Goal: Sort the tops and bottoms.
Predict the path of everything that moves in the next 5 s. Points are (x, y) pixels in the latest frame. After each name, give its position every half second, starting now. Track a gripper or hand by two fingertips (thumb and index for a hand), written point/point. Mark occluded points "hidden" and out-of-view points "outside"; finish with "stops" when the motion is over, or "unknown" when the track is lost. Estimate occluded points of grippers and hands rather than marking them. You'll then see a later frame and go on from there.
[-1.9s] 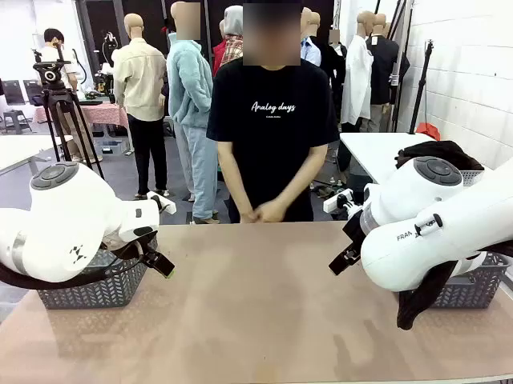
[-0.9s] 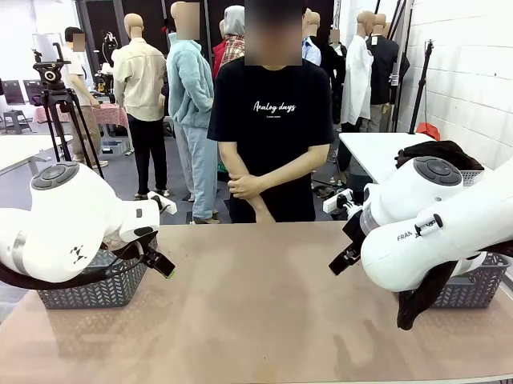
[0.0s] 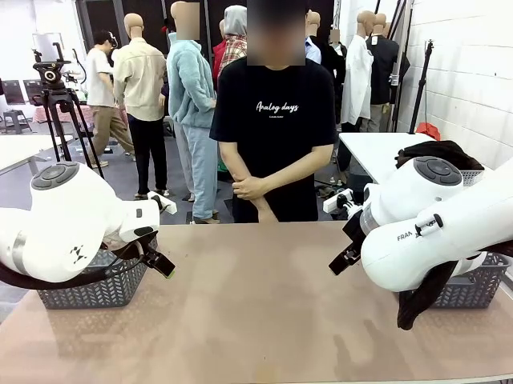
white plastic basket: (442, 173) (442, 173) (442, 173) (442, 173) (442, 173) (442, 173) (442, 173) (435, 171) (402, 165) (370, 158) (299, 178)
dark brown garment: (441, 160) (441, 160) (441, 160) (441, 160) (441, 160) (441, 160) (441, 160) (435, 159) (403, 151) (371, 144) (300, 161)
black garment: (433, 152) (433, 152) (433, 152) (433, 152) (433, 152) (433, 152) (433, 152) (427, 150) (397, 141) (366, 132) (302, 151)
hand on the left: (277, 226)/(273, 234) (243, 222)/(238, 229) (244, 214)/(240, 219) (245, 215)/(242, 220) (244, 221)/(241, 227) (247, 226)/(242, 233) (252, 226)/(247, 234) (261, 221)/(257, 229) (301, 193)/(301, 207) (341, 165)/(345, 184) (263, 167)/(259, 185)
hand on the right: (235, 178)/(232, 186) (325, 204)/(328, 214) (336, 211)/(338, 219) (334, 212)/(335, 220) (352, 194)/(355, 204) (382, 167)/(382, 176) (400, 157)/(398, 168) (400, 151)/(396, 164) (374, 137)/(371, 150) (347, 122)/(345, 136) (334, 157)/(333, 176)

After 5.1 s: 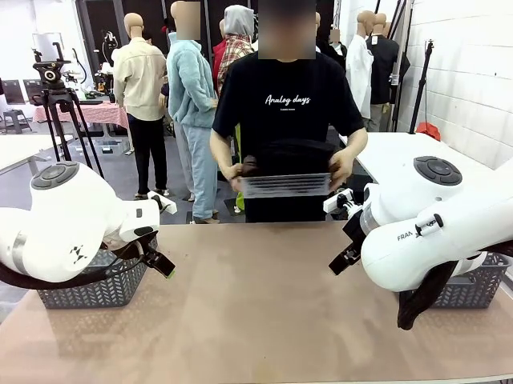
white plastic basket: (285, 182) (251, 192) (232, 182) (239, 202) (255, 245) (254, 239) (252, 233) (214, 167) (299, 162) (384, 157) (420, 157)
light gray garment: hidden hidden hidden hidden (250, 238) (248, 238) (244, 236) (240, 232) stops
dark brown garment: (286, 165) (271, 188) (253, 205) (240, 245) (248, 278) (247, 276) stops
black garment: (289, 154) (253, 166) (259, 174) (267, 218) (261, 259) stops
hand on the left: (248, 167)/(242, 186) (235, 158)/(226, 168) (217, 142)/(209, 160) (238, 149)/(232, 164) (258, 189)/(263, 200) (256, 176)/(262, 190) (255, 163)/(261, 178) (215, 105)/(216, 114) (263, 129)/(267, 140) (310, 153)/(319, 167) (290, 184)/(293, 196)
hand on the right: (331, 164)/(331, 184) (283, 147)/(286, 169) (266, 159)/(262, 177) (274, 193)/(264, 208) (271, 214)/(261, 226) (297, 218)/(273, 225) (303, 222)/(274, 222) (287, 214)/(269, 219) (327, 188)/(323, 188) (367, 162)/(378, 157) (386, 158)/(396, 147)
robot's left gripper: (170, 275)/(145, 259) (156, 248)/(130, 234) (112, 231)/(85, 216) (105, 228)/(76, 214) stops
robot's right gripper: (359, 255)/(334, 272) (346, 237)/(321, 256) (377, 202)/(347, 220) (411, 186)/(378, 201) (406, 190)/(374, 205) stops

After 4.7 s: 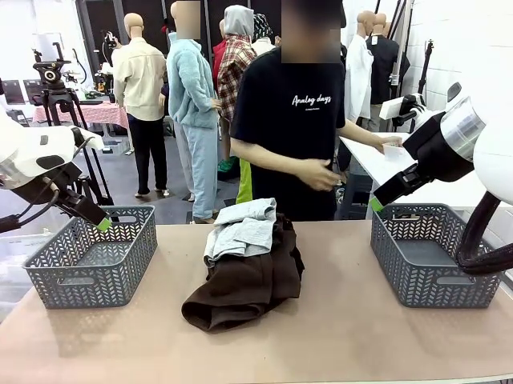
hand on the left: (329, 162)/(340, 178) (264, 199)/(262, 208) (250, 207)/(245, 215) (249, 208)/(244, 216) (248, 210)/(243, 218) (251, 207)/(247, 215) (248, 204)/(245, 212) outside outside outside outside
hand on the right: (383, 152)/(400, 145) (387, 161)/(394, 149) (374, 174)/(379, 167) (358, 188)/(361, 188) (341, 202)/(343, 209) (337, 209)/(337, 214) (331, 194)/(329, 202) outside outside outside outside
robot's left gripper: (105, 227)/(76, 212) (105, 227)/(76, 212) (105, 227)/(76, 212) (105, 227)/(76, 212) (105, 227)/(76, 212) (108, 227)/(80, 213) (151, 209)/(126, 200) (160, 206)/(135, 198) (203, 191)/(178, 190) (241, 214)/(221, 215) (246, 222)/(227, 221)

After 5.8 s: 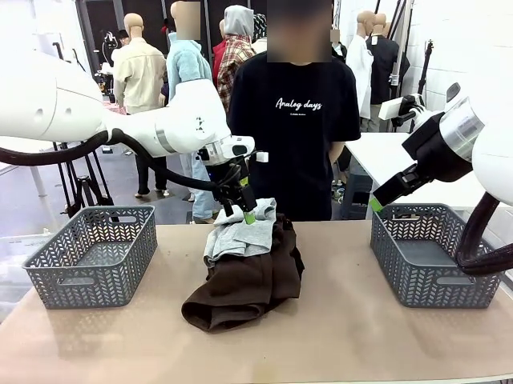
light gray garment: (240, 231) (240, 231) (241, 232) (240, 231) (239, 231) (240, 206) (234, 176) (235, 174) (236, 169) (237, 162) (238, 156)
robot's left gripper: (251, 223)/(232, 216) (253, 227)/(234, 219) (254, 233)/(240, 225) (249, 231)/(243, 227) (245, 228)/(245, 228) (245, 201)/(244, 201) (238, 125)/(238, 125) (240, 129)/(239, 128) (233, 110)/(233, 109) (242, 90)/(242, 89) (242, 90)/(241, 90)

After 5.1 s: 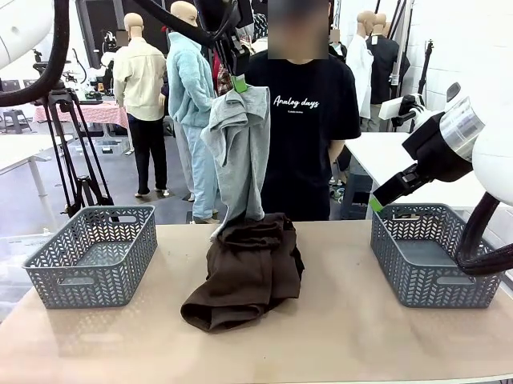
light gray garment: (238, 154) (238, 154) (238, 154) (238, 154) (238, 154) (238, 154) (238, 154) (238, 154) (218, 147) (174, 138) (129, 134)
hand on the left: outside outside outside outside (227, 211)/(221, 218) (196, 193)/(188, 203) (143, 164)/(134, 179) (133, 167)/(122, 185) (126, 163)/(116, 180) (122, 160)/(112, 177) outside
hand on the right: outside outside outside outside outside outside (343, 216)/(344, 223) (343, 216)/(344, 223) (338, 218)/(341, 226) (334, 220)/(337, 228) (333, 219)/(336, 228)
robot's left gripper: (242, 90)/(241, 90) (242, 90)/(241, 90) (242, 90)/(241, 90) (242, 90)/(241, 90) (242, 90)/(241, 90) (242, 90)/(241, 90) (242, 90)/(241, 90) (242, 90)/(241, 90) (234, 87)/(233, 86) (152, 43)/(151, 43) (93, 19)/(92, 19)

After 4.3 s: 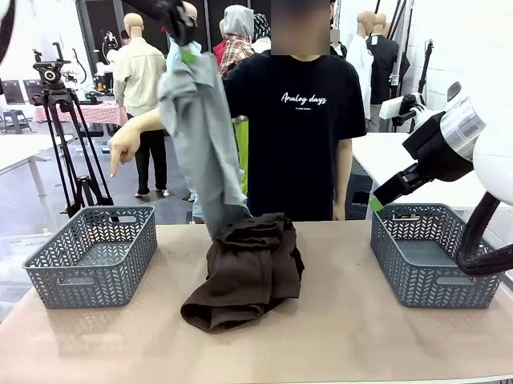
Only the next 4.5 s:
light gray garment: (204, 141) (130, 134) (128, 134) (106, 119) (51, 117) (72, 135) (67, 152) (67, 164) (67, 184) (67, 205)
hand on the left: (122, 160)/(112, 177) outside outside (134, 163)/(125, 178) (189, 182)/(183, 190) (231, 209)/(227, 215) (234, 218)/(230, 224) (233, 218)/(229, 225) outside outside
hand on the right: (335, 220)/(338, 228) (333, 219)/(336, 228) (333, 219)/(336, 228) (334, 219)/(338, 228) (332, 220)/(336, 228) (325, 221)/(329, 229) (323, 222)/(326, 230) (322, 222)/(325, 230) outside outside
robot's left gripper: (187, 60)/(186, 59) (115, 30)/(114, 29) (105, 27)/(104, 26) (56, 2)/(55, 1) outside (47, 28)/(46, 27) (28, 54)/(27, 53) (40, 49)/(39, 48) (37, 115)/(36, 114) (50, 148)/(49, 148)

